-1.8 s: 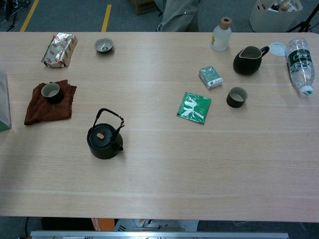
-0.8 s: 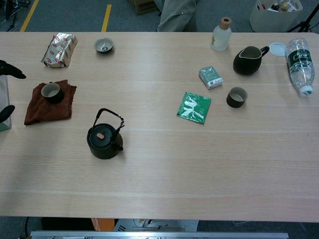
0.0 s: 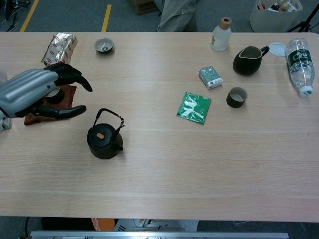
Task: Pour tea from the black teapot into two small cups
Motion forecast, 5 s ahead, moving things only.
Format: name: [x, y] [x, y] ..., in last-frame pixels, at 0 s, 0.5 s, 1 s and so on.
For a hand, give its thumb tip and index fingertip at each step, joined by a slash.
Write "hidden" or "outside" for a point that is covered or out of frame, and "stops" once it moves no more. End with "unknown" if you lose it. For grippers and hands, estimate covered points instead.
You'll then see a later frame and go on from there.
black teapot: [105, 138] [105, 138] [105, 138] [103, 140] [100, 144] [99, 146] stops
left robot hand: [85, 108]/[91, 91] [106, 112]/[110, 98] [120, 117]/[121, 107] [122, 121]/[118, 115] [115, 121]/[108, 119] [101, 128]/[93, 124] [89, 143]/[81, 133] [90, 163]/[85, 144] [99, 173]/[94, 155] [99, 176]/[93, 158] [96, 179]/[90, 161]

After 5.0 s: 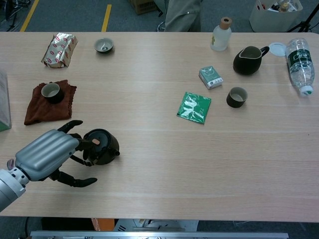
black teapot: [98, 147] [98, 147] [98, 147] [97, 150] [98, 151] [94, 154] [87, 143] [76, 124] [63, 108] [54, 104] [49, 102]
left robot hand: [96, 179]/[90, 161] [94, 184]/[90, 165] [94, 188]/[89, 168] [97, 186]/[82, 174] [102, 178]/[80, 169] [105, 160]/[83, 157] [100, 136]/[81, 137] [88, 112]/[68, 115] [72, 91]/[51, 96] [62, 87]/[43, 92] [61, 89]/[42, 92]

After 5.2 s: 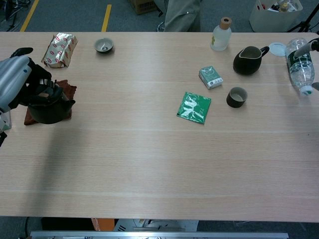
black teapot: [50, 102] [49, 103] [47, 106] [45, 108] [43, 108] [42, 107] [42, 106] [41, 106] [40, 105] [36, 105] [33, 106]
small dark teacup: [237, 97] [237, 97] [237, 97] [237, 97] [236, 97] [236, 97] [220, 93] [191, 91] [161, 97] [142, 104] [133, 111]
left robot hand: [61, 89]/[42, 92] [62, 91]/[42, 93] [59, 93]/[40, 94] [57, 95]/[38, 96] [55, 95]/[36, 96] [54, 95]/[35, 96] [53, 93]/[35, 95] [53, 93]/[34, 94] [51, 92]/[32, 93] [47, 92]/[28, 92] [44, 92]/[25, 93]
right robot hand: [313, 85]/[296, 55] [266, 94]/[248, 71] [255, 103]/[239, 81] [247, 105]/[231, 85] [242, 104]/[227, 87] [241, 104]/[229, 90] [226, 100]/[213, 85] [197, 98]/[182, 83] [168, 104]/[153, 90] [149, 110]/[134, 98] [140, 117]/[126, 105]

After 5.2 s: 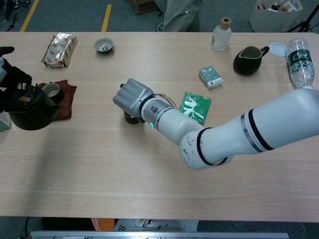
black teapot: [32, 106] [32, 107] [32, 107] [39, 107] [54, 105] [75, 101] [86, 96] [95, 92] [100, 91] [104, 92] [105, 92]
left robot hand: [43, 93]/[24, 93] [43, 93]/[24, 94] [43, 93]/[25, 94] [49, 94]/[31, 95] [66, 94]/[49, 94] [90, 92]/[74, 92] [103, 89]/[86, 89] [113, 86]/[97, 86] [121, 87]/[105, 86] [126, 90]/[109, 87] [127, 91]/[111, 88]
right robot hand: [139, 119]/[126, 107] [141, 121]/[123, 107] [142, 116]/[114, 96] [171, 88]/[140, 58] [231, 61]/[203, 21] [270, 60]/[244, 14] [289, 68]/[264, 22] [294, 73]/[270, 27] [298, 72]/[275, 27] [302, 72]/[279, 26] [303, 72]/[281, 26]

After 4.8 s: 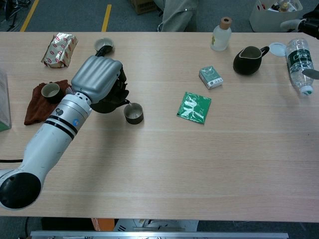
black teapot: [106, 92] [104, 91] [103, 89] [103, 90] [105, 95] [95, 100] [91, 110] [91, 120] [91, 124] stops
left robot hand: [128, 92]/[112, 88] [126, 91]/[111, 87] [125, 90]/[110, 86] [125, 90]/[110, 86] [125, 91]/[108, 89] [111, 92]/[96, 91] [106, 102]/[90, 101] [105, 114]/[91, 112] [105, 118]/[90, 116] [102, 118]/[90, 115] [100, 117]/[90, 113]

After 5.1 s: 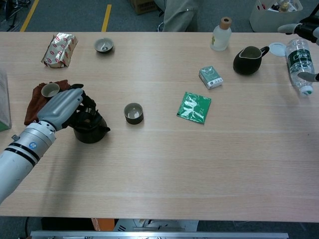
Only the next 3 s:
left robot hand: [100, 117]/[90, 113] [98, 116]/[91, 112] [98, 114]/[93, 111] [99, 112]/[97, 104] [84, 107]/[86, 87] [43, 95]/[49, 69] outside

